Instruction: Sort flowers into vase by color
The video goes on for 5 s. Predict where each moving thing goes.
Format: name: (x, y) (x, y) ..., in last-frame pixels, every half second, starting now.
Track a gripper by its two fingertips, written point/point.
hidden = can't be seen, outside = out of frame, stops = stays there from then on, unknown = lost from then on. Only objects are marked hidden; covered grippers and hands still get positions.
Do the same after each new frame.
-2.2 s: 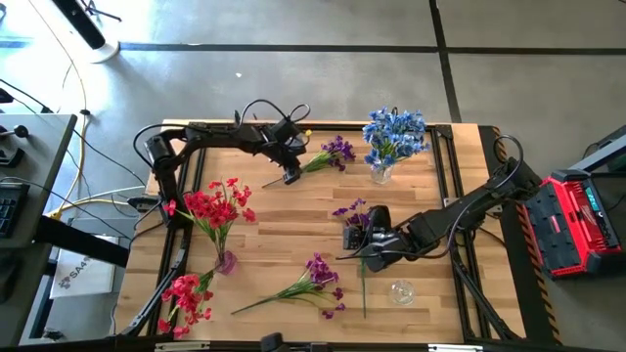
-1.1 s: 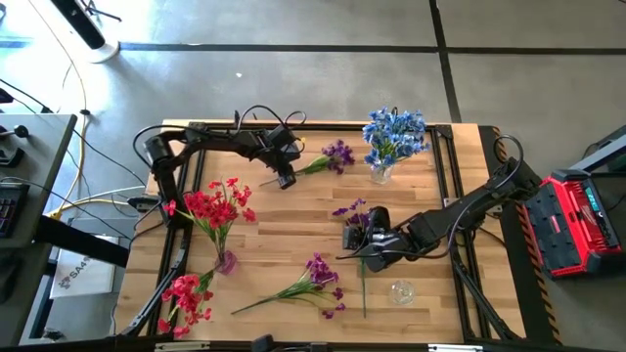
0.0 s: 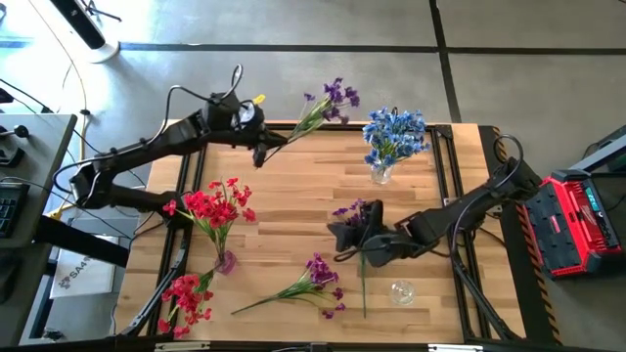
purple flower bunch: (322, 111) (322, 121) (323, 144) (335, 156) (335, 165) (360, 200) (391, 219) (409, 229) (417, 233) (416, 243) (409, 258)
robot's left gripper: (287, 141)/(287, 141) (283, 152)/(283, 152) (283, 166)/(283, 166) (291, 180)/(291, 180) (292, 179)/(288, 184) (296, 176)/(291, 182) (301, 178)/(297, 185) (303, 176)/(300, 184) (305, 166)/(303, 175) (306, 161)/(304, 169) (305, 160)/(303, 168)
robot's right gripper: (328, 225)/(333, 224) (312, 188)/(317, 183) (300, 173)/(307, 159) (299, 168)/(304, 158) (306, 175)/(306, 175) (343, 218)/(343, 218) (377, 250)/(377, 250) (404, 251)/(404, 251) (411, 252)/(411, 252) (405, 264)/(405, 264) (399, 276)/(401, 269)

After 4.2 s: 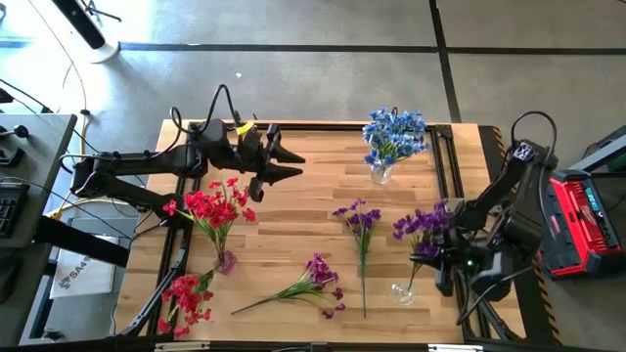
purple flower bunch: (421, 235) (413, 249) (406, 263) (402, 272) (403, 271) (403, 269) (402, 269) (402, 269) (402, 270) (403, 273) (406, 278)
robot's left gripper: (306, 162)/(304, 170) (306, 160)/(304, 169) (305, 161)/(303, 169) (307, 162)/(306, 170) (307, 164)/(305, 172) (305, 157)/(305, 165) (300, 148)/(300, 155) (298, 149)/(298, 156) stops
robot's right gripper: (411, 256)/(411, 256) (401, 270)/(401, 269) (401, 281)/(405, 272) (408, 289)/(410, 280) (413, 275)/(412, 266) (415, 220)/(413, 212) (368, 184)/(372, 179) (347, 213)/(355, 210) (360, 234)/(370, 231) (358, 249)/(368, 247) (360, 247)/(370, 245)

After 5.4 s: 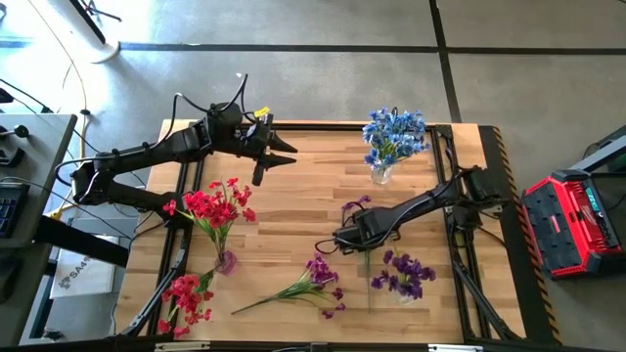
purple flower bunch: (405, 275) (403, 272) (400, 271) (397, 271) (395, 271) (395, 271) (395, 270) (395, 270) stops
purple flower bunch: (365, 234) (348, 212) (373, 195) (398, 177) (421, 175) (435, 227) (439, 258) (435, 265) (431, 270) (419, 273) (402, 274)
robot's left gripper: (297, 152)/(296, 160) (297, 150)/(296, 158) (294, 135)/(295, 141) (293, 129)/(295, 135) (291, 132)/(293, 138) (292, 131)/(294, 137) (293, 133)/(294, 139) (293, 136)/(295, 142) (296, 131)/(297, 137) stops
robot's right gripper: (364, 245)/(368, 244) (349, 227)/(349, 227) (355, 181)/(355, 181) (399, 160)/(399, 160) (418, 192)/(418, 192) (421, 244)/(421, 244) (418, 274)/(418, 274) (414, 271)/(414, 271) (413, 277)/(414, 273) (416, 281)/(418, 271) (417, 280)/(420, 269)

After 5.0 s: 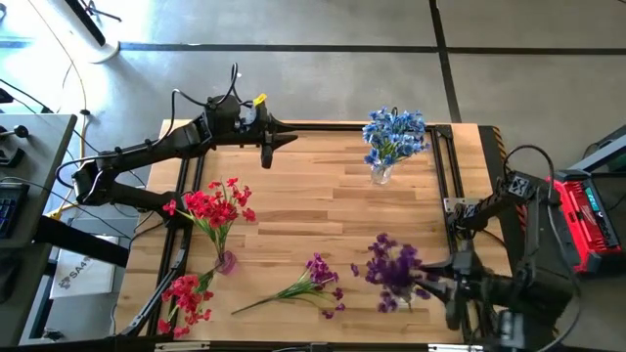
purple flower bunch: (402, 274) (404, 273) (406, 269) (410, 262) (419, 230) (428, 192) (424, 152) (379, 139) (348, 125) (312, 113) (316, 106)
robot's left gripper: (296, 130)/(297, 136) (296, 126)/(298, 133) (296, 125)/(298, 132) (296, 125)/(298, 132) (296, 125)/(298, 132) (296, 123)/(298, 131) (301, 128)/(302, 140) (305, 139)/(304, 156) (308, 146)/(305, 164) (317, 144)/(316, 160) (318, 142)/(316, 159)
robot's right gripper: (417, 280)/(420, 269) (412, 273)/(415, 266) (417, 271)/(417, 270) (425, 259)/(425, 259) (444, 241)/(444, 241) (452, 198)/(452, 198) (434, 158)/(434, 158) (390, 148)/(390, 148) (348, 126)/(348, 126) (336, 114)/(336, 114) (336, 107)/(336, 107)

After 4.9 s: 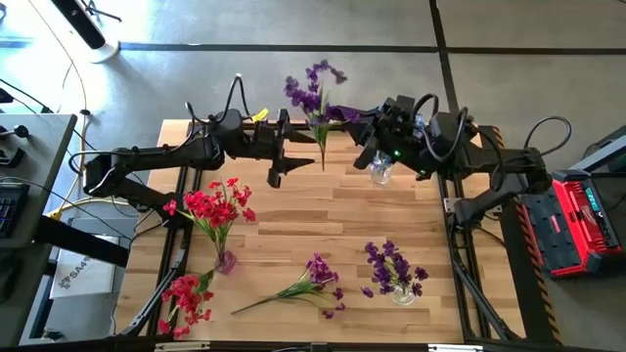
purple flower bunch: (318, 106) (308, 108) (300, 110) (301, 110) (305, 114) (305, 118) (340, 121) (382, 132) (415, 155) (434, 179) (436, 202)
robot's left gripper: (317, 142)/(315, 159) (324, 145)/(322, 159) (322, 151)/(322, 152) (319, 155)/(319, 155) (319, 159)/(319, 159) (319, 163)/(319, 163) (319, 167)/(319, 171) stops
robot's right gripper: (336, 109)/(336, 109) (326, 113)/(326, 113) (329, 124)/(329, 123) (340, 151)/(350, 140) (309, 146)/(318, 135) (297, 151)/(301, 146) (317, 144)/(317, 144) (357, 164)/(357, 164) (394, 186)/(394, 186) (412, 205)/(412, 205) (412, 225)/(412, 225)

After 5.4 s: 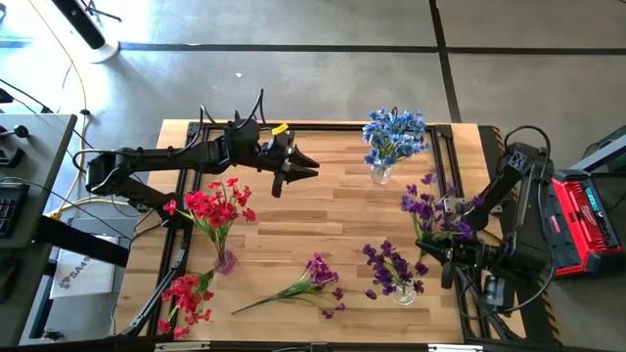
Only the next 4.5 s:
purple flower bunch: (437, 215) (441, 215) (433, 231) (426, 246) (420, 254) (417, 258) stops
robot's left gripper: (319, 167)/(319, 173) (320, 163)/(319, 169) (320, 162)/(320, 169) (320, 162)/(320, 169) (321, 166)/(320, 173) (314, 176)/(313, 183) (304, 193)/(301, 206) (307, 205)/(306, 219) (314, 225)/(314, 238) (314, 249)/(312, 263)
robot's right gripper: (417, 242)/(417, 242) (423, 245)/(423, 245) (422, 249)/(422, 249) (410, 265)/(410, 265) (408, 272)/(410, 266) (426, 289)/(431, 278) (449, 276)/(449, 266) (435, 229)/(436, 219) (421, 208)/(424, 199) (420, 208)/(423, 199)

